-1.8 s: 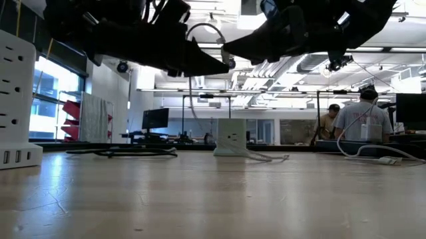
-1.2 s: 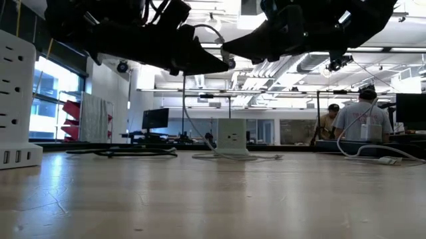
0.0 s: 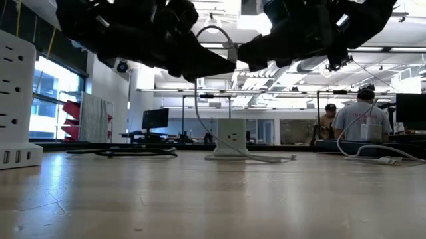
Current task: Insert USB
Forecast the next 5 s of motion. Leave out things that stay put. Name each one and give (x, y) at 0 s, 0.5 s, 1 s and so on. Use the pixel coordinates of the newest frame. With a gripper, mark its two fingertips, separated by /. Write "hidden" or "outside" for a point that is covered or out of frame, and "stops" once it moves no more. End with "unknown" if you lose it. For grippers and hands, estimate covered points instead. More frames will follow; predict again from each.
white USB cable: (213, 131) (223, 128) (222, 129) (221, 130) (220, 131) (219, 131) stops
robot's left gripper: (233, 69)/(233, 69) (228, 44)/(228, 44) (224, 37)/(224, 37) (226, 68)/(226, 68) (222, 66)/(222, 66) (219, 63)/(219, 63) (217, 68)/(217, 68) (218, 67)/(218, 67) (216, 70)/(216, 70) stops
robot's right gripper: (238, 52)/(231, 56) (249, 21)/(232, 27) (240, 26)/(221, 32) (232, 34)/(217, 41) (235, 48)/(219, 49) (227, 64)/(218, 62) (229, 56)/(214, 52) (227, 60)/(214, 55) (224, 61)/(216, 57) (219, 70)/(216, 69) (222, 63)/(211, 58)

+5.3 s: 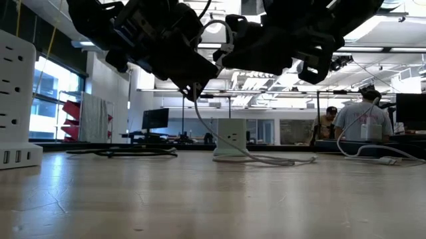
robot's left gripper: (215, 73)/(215, 73) (216, 76)/(215, 76) (213, 95)/(212, 92) (221, 104)/(220, 104) (217, 106)/(218, 107) (223, 94)/(225, 95) (229, 92)/(229, 92) (222, 76)/(222, 76) (223, 70)/(223, 70) (213, 67)/(213, 67) (199, 78)/(199, 78)
robot's right gripper: (220, 63)/(214, 60) (220, 66)/(217, 65) (220, 73)/(220, 73) (215, 82)/(215, 82) (219, 79)/(219, 79) (219, 81)/(219, 81) (224, 79)/(222, 79) (232, 58)/(222, 54) (227, 47)/(217, 42) (218, 51)/(209, 46) (212, 61)/(202, 54)

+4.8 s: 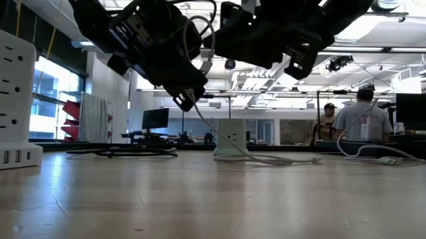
white USB cable: (219, 131) (218, 131) (216, 132) (216, 134) (215, 135) (215, 136) (214, 137) (214, 137) (221, 138) (239, 143) (280, 147)
robot's left gripper: (202, 81)/(202, 81) (196, 81)/(196, 81) (197, 82)/(197, 82) (190, 92)/(190, 92) (187, 93)/(187, 93) (185, 95)/(185, 95) (185, 96)/(185, 96) (187, 97)/(187, 97) (187, 99)/(187, 99) (179, 136)/(178, 133) (187, 137)/(188, 138)
robot's right gripper: (214, 51)/(205, 45) (210, 71)/(195, 56) (199, 74)/(187, 64) (197, 94)/(187, 84) (203, 101)/(191, 91) (199, 94)/(187, 84) (199, 93)/(187, 82) (196, 93)/(187, 84) (195, 93)/(193, 91) (226, 103)/(226, 103) (256, 111)/(256, 111)

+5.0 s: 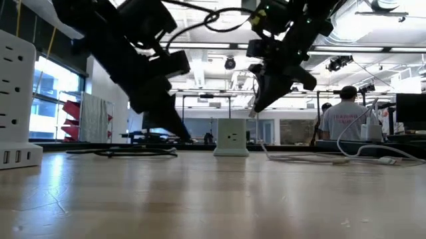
white USB cable: (280, 147) (267, 142) (263, 140) (261, 140) (260, 140) (260, 140) (258, 141) (254, 142) (250, 143) stops
robot's left gripper: (187, 137)/(188, 138) (223, 110)/(223, 110) (243, 108)/(246, 106) (249, 107)/(249, 105) (251, 101)/(253, 98) (254, 97)/(254, 96) (245, 105)/(245, 105) (222, 96)/(222, 96) (207, 87)/(207, 87) (207, 86)/(207, 86) (204, 85)/(204, 85)
robot's right gripper: (256, 111)/(256, 111) (247, 92)/(247, 92) (252, 90)/(252, 90) (252, 91)/(252, 91) (255, 90)/(255, 90) (255, 90)/(255, 90) (254, 97)/(243, 92) (241, 93)/(241, 99) (212, 71)/(216, 80) (207, 79)/(210, 83) (207, 79)/(209, 82)

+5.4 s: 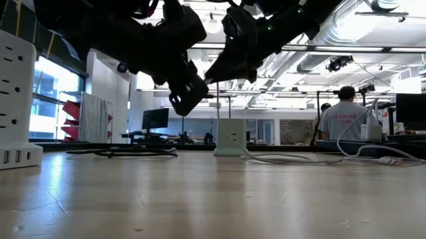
white USB cable: (250, 144) (247, 144) (245, 144) (244, 144) (248, 144) (256, 144) (262, 144) (256, 144) (252, 145) (252, 146) (248, 138)
robot's left gripper: (204, 84)/(204, 84) (204, 84)/(204, 84) (198, 82)/(198, 82) (197, 81)/(197, 81) (197, 81)/(197, 81) (197, 82)/(197, 82) (195, 100)/(195, 100) (179, 120)/(179, 120) (177, 122)/(177, 122) (174, 119)/(174, 119) (174, 113)/(174, 113)
robot's right gripper: (206, 77)/(207, 80) (203, 80)/(205, 83) (203, 80)/(207, 86) (197, 78)/(205, 86) (199, 80)/(202, 83) (210, 87)/(210, 87) (249, 103)/(249, 103) (237, 100)/(237, 100) (237, 107)/(237, 107) (241, 113)/(241, 113) (237, 102)/(237, 102)

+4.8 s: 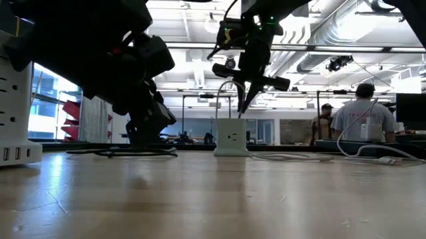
white USB cable: (252, 146) (242, 126) (236, 123) (237, 124) (234, 127) (229, 133) (224, 138) stops
robot's left gripper: (174, 119)/(174, 119) (171, 91)/(171, 91) (218, 67)/(217, 65) (224, 71)/(222, 65) (230, 62)/(230, 59) (229, 66)/(229, 66) (223, 71)/(223, 71) (216, 73)/(216, 73) stops
robot's right gripper: (242, 113)/(242, 113) (236, 67)/(236, 67) (246, 52)/(246, 52) (227, 47)/(227, 47) (231, 52)/(231, 52) (226, 40)/(218, 39) (232, 57)/(222, 60) (261, 130)/(262, 131) (225, 102)/(231, 107) (214, 93)/(225, 102) (215, 99)/(222, 105)

